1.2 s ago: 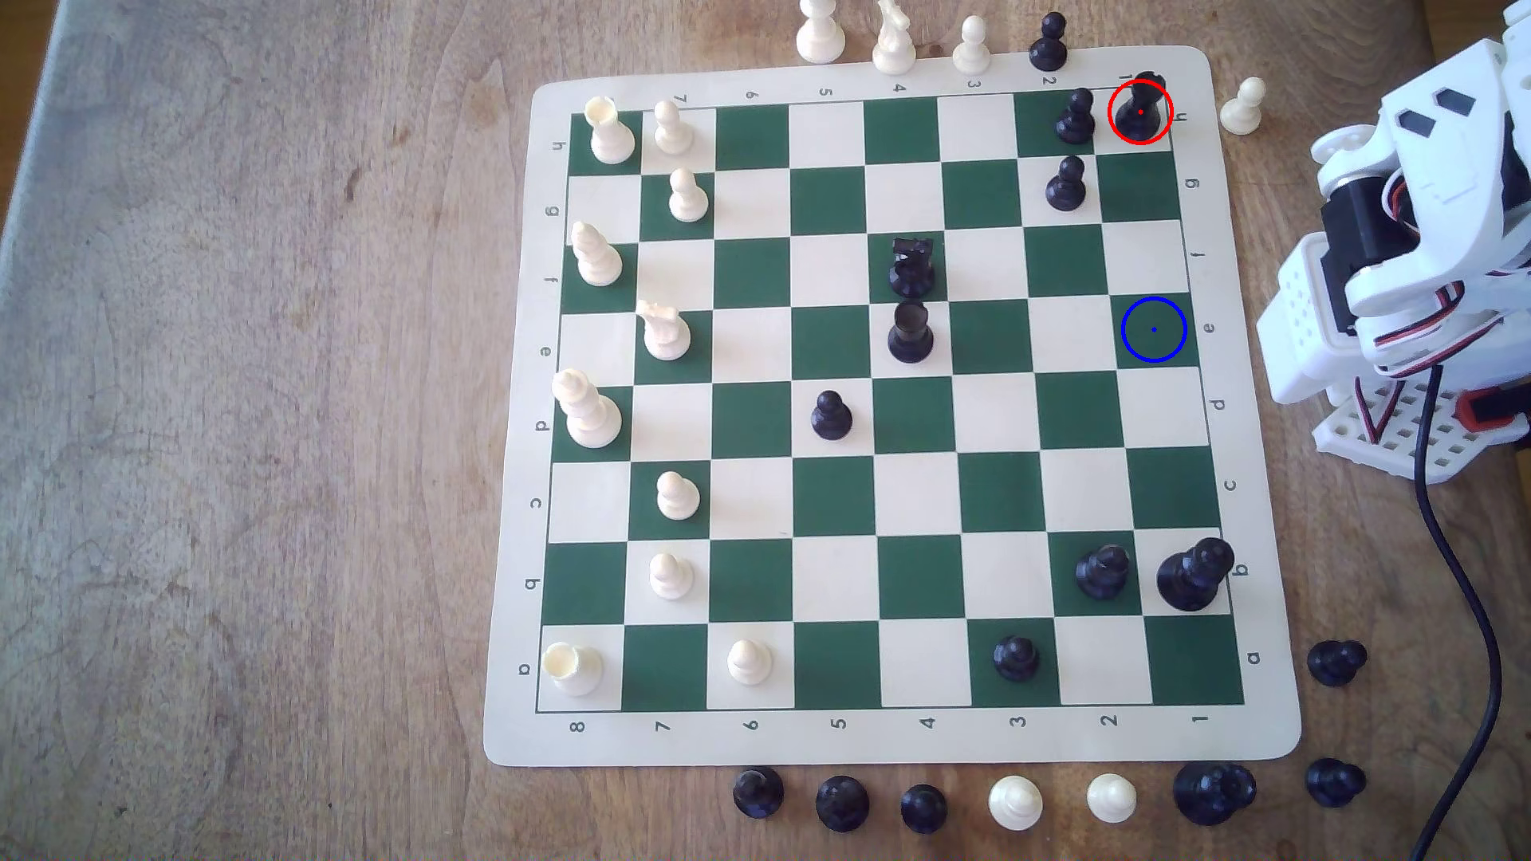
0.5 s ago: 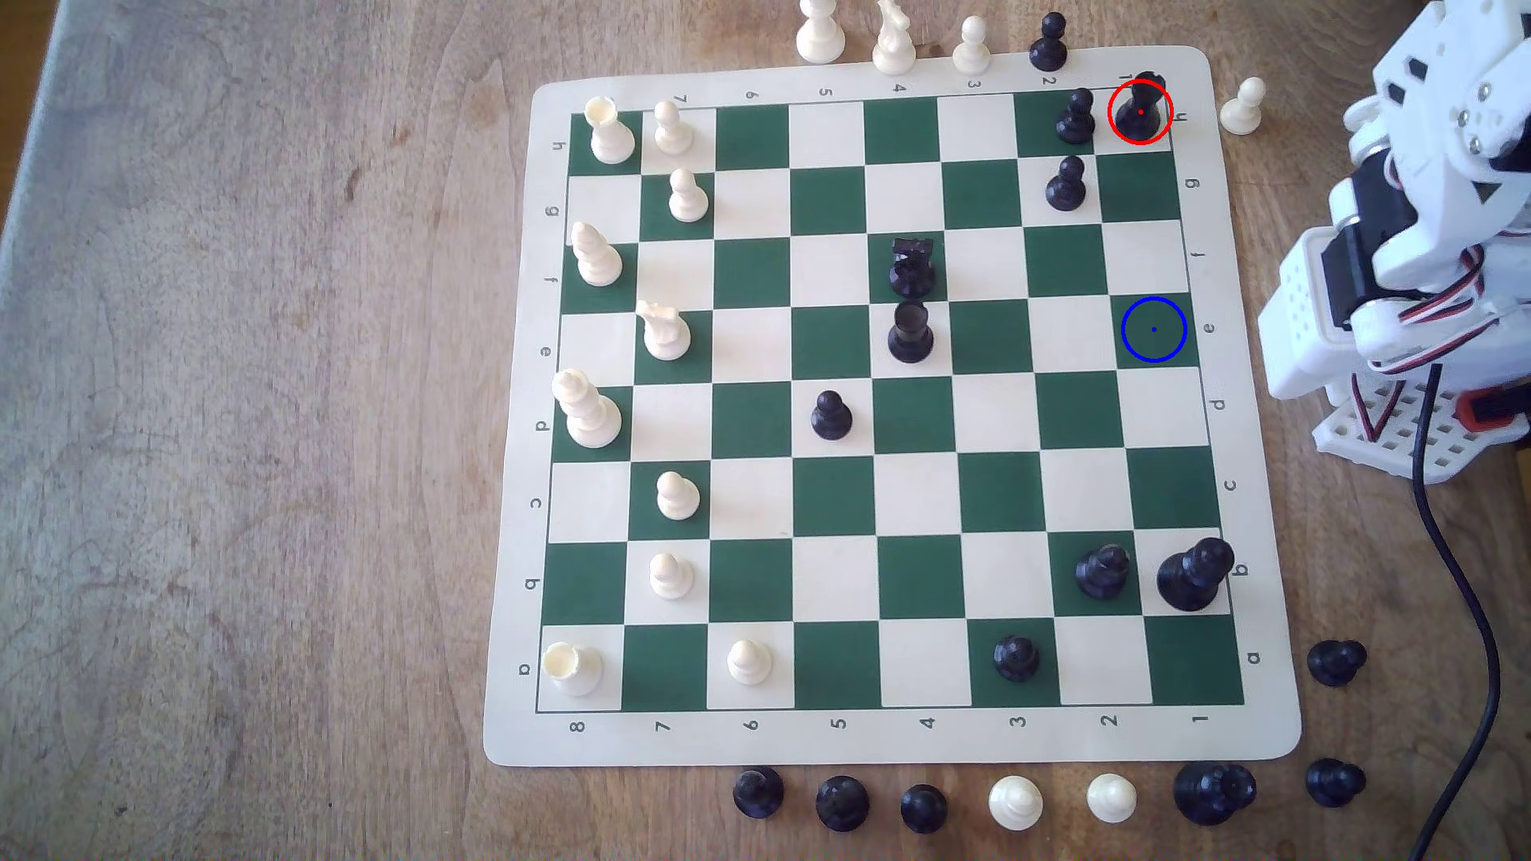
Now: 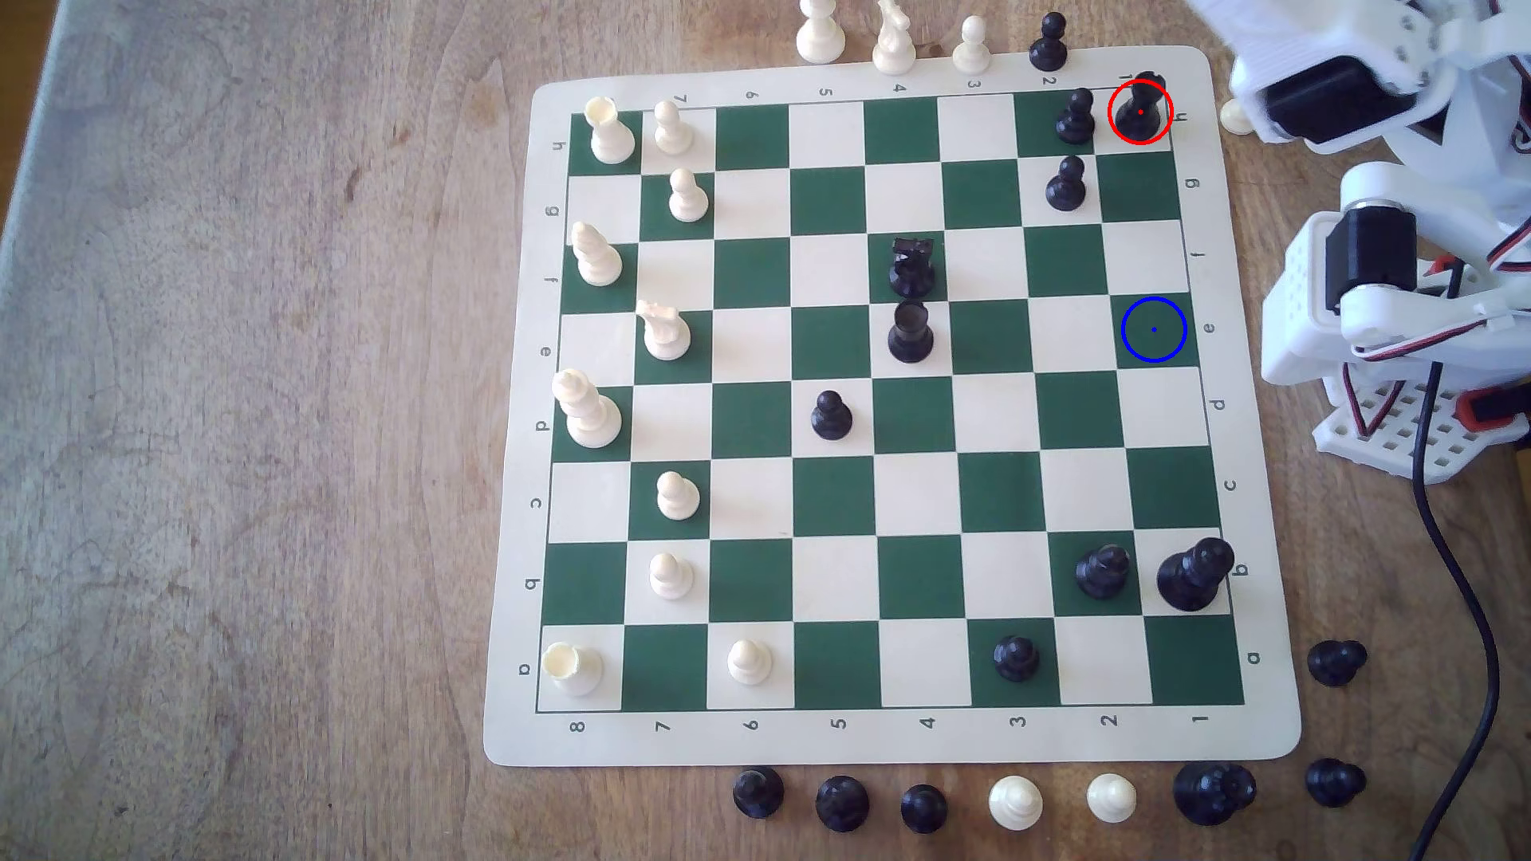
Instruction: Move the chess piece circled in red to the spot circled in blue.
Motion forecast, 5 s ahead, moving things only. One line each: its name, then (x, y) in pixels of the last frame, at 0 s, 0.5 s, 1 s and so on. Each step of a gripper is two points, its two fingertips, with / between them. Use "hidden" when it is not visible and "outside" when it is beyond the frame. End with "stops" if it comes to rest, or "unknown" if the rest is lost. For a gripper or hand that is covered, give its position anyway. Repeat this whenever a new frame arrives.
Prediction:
gripper: outside (1105, 31)/(1105, 31) (1196, 22)/(1193, 26) (1212, 69)/(1179, 94) (1195, 55)/(1160, 81) (1186, 68)/(1156, 91) (1177, 94)/(1148, 116) (1159, 95)/(1132, 116) (1147, 78)/(1123, 97) (1139, 90)/(1123, 103) (1138, 90)/(1128, 99)

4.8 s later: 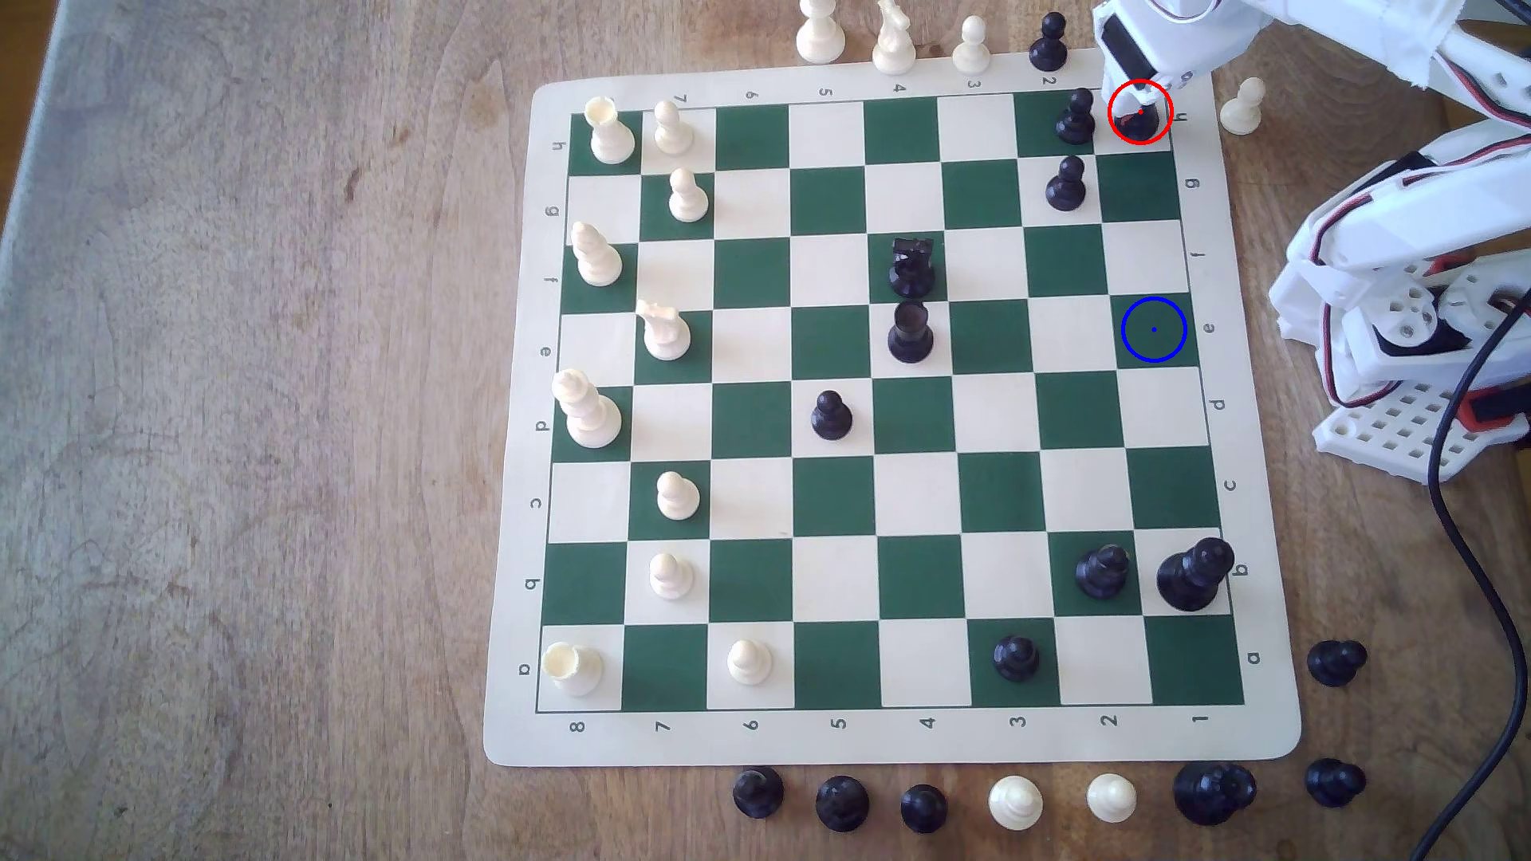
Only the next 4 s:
black rook: (1141, 108) (1155, 110) (1165, 158) (1174, 206) (1179, 234) hidden hidden (1163, 325) (1163, 325)
gripper: (1138, 90)/(1126, 100) (1159, 100)/(1149, 108) (1177, 80)/(1167, 88) (1192, 129)/(1185, 141) (1170, 271)/(1170, 286) (1154, 301)/(1153, 315) stops

